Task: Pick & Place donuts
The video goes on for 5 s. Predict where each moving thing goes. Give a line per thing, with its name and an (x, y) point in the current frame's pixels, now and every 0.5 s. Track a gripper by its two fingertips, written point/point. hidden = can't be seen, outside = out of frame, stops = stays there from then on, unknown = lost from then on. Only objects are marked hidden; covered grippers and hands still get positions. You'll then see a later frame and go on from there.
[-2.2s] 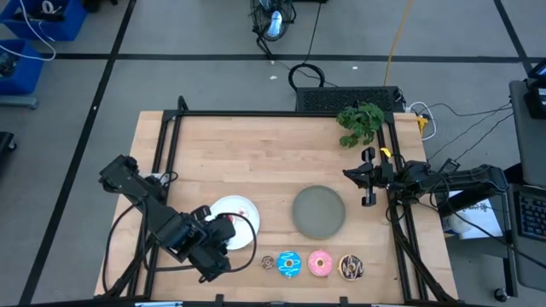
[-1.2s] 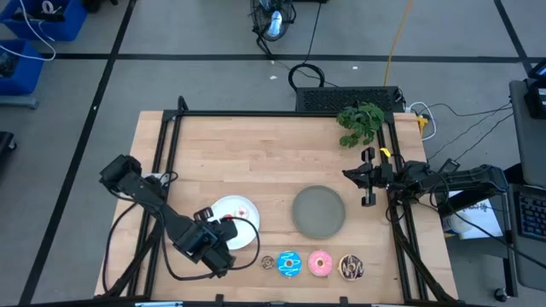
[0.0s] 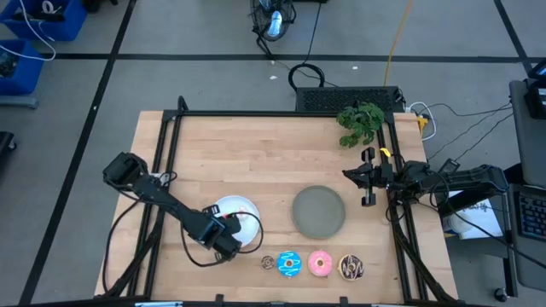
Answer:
robot's left gripper: (223, 229)/(226, 238) (226, 232)/(228, 241) (226, 228)/(229, 242) (231, 229)/(234, 244) (247, 237)/(248, 247) (247, 240)/(247, 241) (255, 238)/(255, 238) (263, 240)/(263, 240) (269, 249)/(269, 253) (270, 252)/(267, 269) (274, 255)/(270, 275)

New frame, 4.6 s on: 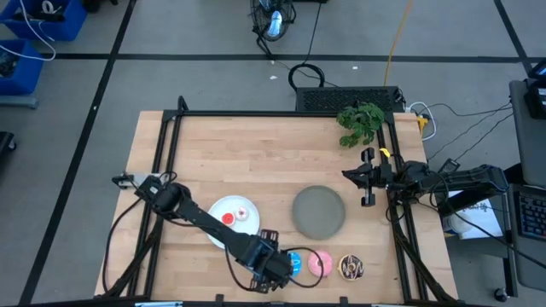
robot's left gripper: (273, 254)/(269, 272) (274, 257)/(269, 276) (273, 256)/(268, 274) (272, 258)/(268, 271) (264, 253)/(262, 263) (246, 227)/(247, 239) (231, 222)/(233, 233) (242, 219)/(243, 230) (246, 220)/(246, 231) (246, 222)/(246, 232) (240, 218)/(241, 235)

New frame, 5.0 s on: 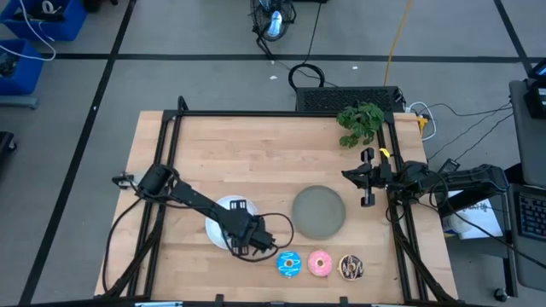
robot's left gripper: (240, 218)/(241, 235) (241, 216)/(241, 235) (243, 195)/(243, 196) (227, 169)/(227, 170) (220, 169)/(220, 169) (215, 152)/(215, 152) stops
robot's right gripper: (342, 172)/(342, 172) (342, 172)/(342, 172) (342, 172)/(342, 172) (341, 173)/(341, 173) (340, 173)/(340, 173) (330, 174)/(330, 174) (315, 210)/(315, 210) (346, 257)/(346, 257) (344, 264)/(344, 261) (346, 268)/(347, 254) (351, 267)/(352, 254)

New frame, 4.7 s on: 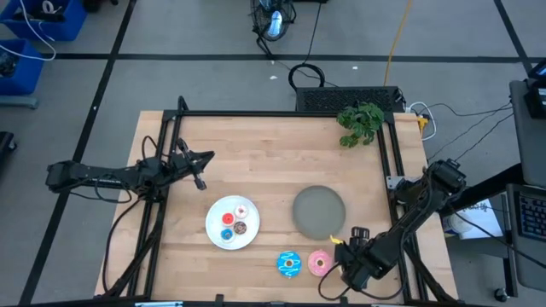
robot's right gripper: (350, 266)/(351, 252) (353, 265)/(354, 254) (351, 259)/(351, 258) (343, 247)/(343, 246) (343, 242)/(343, 242) (332, 228)/(332, 228) (321, 191)/(321, 190) (325, 196)/(325, 196) (321, 199)/(324, 189) (316, 210)/(319, 197) (315, 233)/(316, 227)

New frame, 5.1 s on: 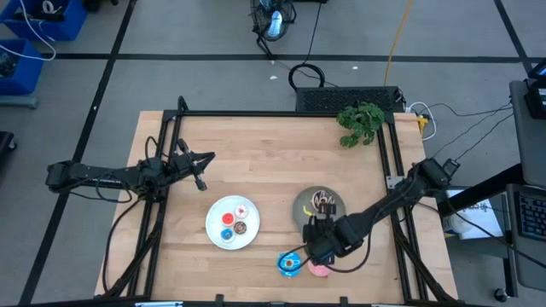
large pink donut: (320, 263) (320, 263) hidden hidden hidden (320, 263) (321, 261) (324, 253) (327, 242) (331, 231) (333, 224)
robot's right gripper: (316, 232)/(316, 229) (315, 244)/(315, 242) (314, 247)/(314, 244) (316, 260)/(314, 248) (316, 265)/(314, 250) (320, 261)/(319, 247) (319, 258)/(319, 252) (319, 255)/(319, 253) (331, 234)/(331, 233) (328, 221)/(328, 220) (330, 216)/(330, 215)

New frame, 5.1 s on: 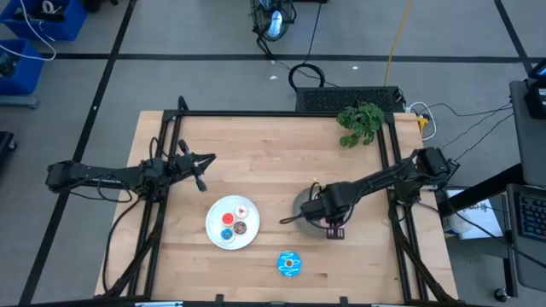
robot's right gripper: (332, 216)/(332, 215) (333, 215)/(333, 213) (333, 218)/(334, 209) (332, 211)/(333, 200) (297, 235)/(297, 228) (273, 247)/(273, 246) (273, 250)/(273, 250) (281, 261)/(277, 246) (285, 264)/(280, 247) (288, 262)/(283, 248) (290, 255)/(289, 253)

